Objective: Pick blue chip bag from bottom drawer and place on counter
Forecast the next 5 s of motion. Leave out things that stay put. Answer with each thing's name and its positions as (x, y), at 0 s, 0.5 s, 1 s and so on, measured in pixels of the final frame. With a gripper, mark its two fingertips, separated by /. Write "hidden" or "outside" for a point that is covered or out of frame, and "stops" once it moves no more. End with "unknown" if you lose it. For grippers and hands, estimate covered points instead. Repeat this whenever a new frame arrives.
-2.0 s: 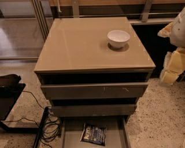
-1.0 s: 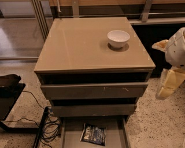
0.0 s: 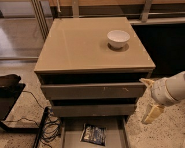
robot gripper: (140, 80)/(144, 123) (137, 83)/(141, 125) (129, 91)/(131, 131) (125, 99)/(125, 136) (121, 103)/(120, 138) (117, 105)/(116, 138) (114, 107)/(112, 138) (111, 112)/(109, 140) (108, 116)/(107, 144) (105, 117)/(106, 144) (104, 118)/(104, 145)

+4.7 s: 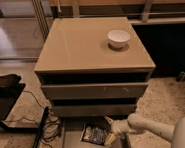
blue chip bag: (94, 134) (94, 134) (94, 134) (94, 134) (94, 134) (94, 136) (94, 138) (94, 138) (94, 138) (96, 138) (99, 136)
robot gripper: (105, 117)/(106, 144) (104, 119)/(104, 145) (103, 121)/(101, 146) (102, 122)/(99, 147) (101, 124)/(97, 147) (100, 127)/(97, 143) (98, 131)/(96, 138) (97, 131)/(96, 137) (97, 132)/(96, 137) (98, 132)/(98, 136) (100, 130)/(100, 134)

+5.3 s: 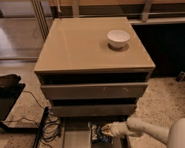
blue chip bag: (100, 134) (104, 126) (108, 119) (109, 116) (108, 116) (104, 118) (103, 117) (103, 111) (105, 106) (101, 95) (97, 77)
robot gripper: (102, 128)/(102, 132) (106, 121)/(105, 124) (109, 113)/(109, 117) (111, 110)/(111, 113) (111, 109)/(110, 113) (107, 111)/(107, 115) (106, 109)/(106, 114) (108, 101)/(108, 107) (111, 95)/(111, 101) (107, 84)/(107, 90) (103, 66)/(103, 71)

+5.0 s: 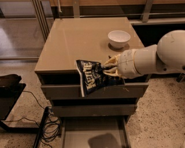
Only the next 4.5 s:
blue chip bag: (97, 77) (98, 69) (96, 70) (86, 65) (83, 56) (85, 48) (88, 43) (85, 45) (84, 46) (83, 47)
robot gripper: (103, 66)/(103, 71) (103, 59)/(103, 64) (101, 59)/(101, 64) (90, 55)/(91, 60) (87, 46)/(88, 51) (88, 38)/(89, 43) (91, 35)/(91, 39) (88, 38)/(88, 43) (87, 40)/(86, 44) (87, 36)/(86, 49)

